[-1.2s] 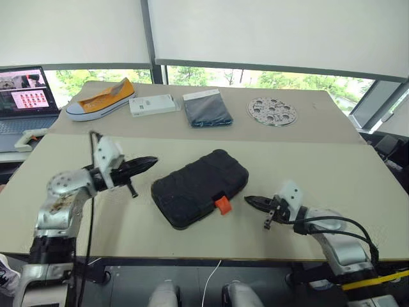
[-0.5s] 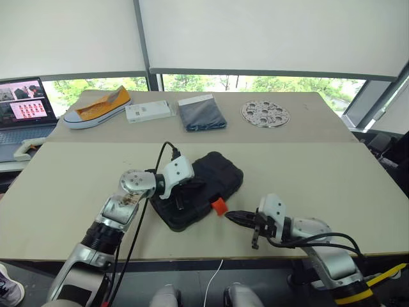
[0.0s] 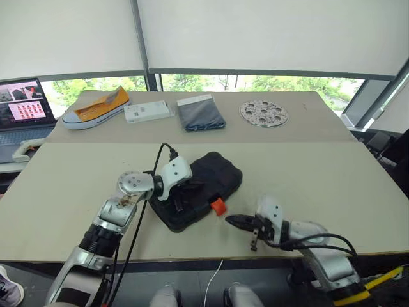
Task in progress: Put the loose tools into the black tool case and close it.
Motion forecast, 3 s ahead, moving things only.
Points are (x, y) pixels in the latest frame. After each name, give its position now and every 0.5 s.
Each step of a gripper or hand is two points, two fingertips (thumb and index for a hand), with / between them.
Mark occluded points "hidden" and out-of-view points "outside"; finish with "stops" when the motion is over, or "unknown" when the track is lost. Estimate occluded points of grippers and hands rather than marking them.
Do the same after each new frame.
orange case latch: (219, 207) (217, 206) (213, 206) (211, 205) stops
left gripper: (204, 183)/(204, 185) (203, 185)/(203, 187) (201, 185)/(200, 187) (197, 185)/(197, 187) stops
right gripper: (226, 218)/(225, 220) (220, 211)/(220, 213) (214, 210)/(214, 212) (209, 209)/(209, 211) (208, 202)/(208, 204) (215, 209)/(215, 211) (206, 203)/(206, 205)
human hand: outside outside outside (406, 183)/(402, 191) (402, 182)/(399, 189) (388, 173)/(385, 181) (395, 176)/(391, 184)

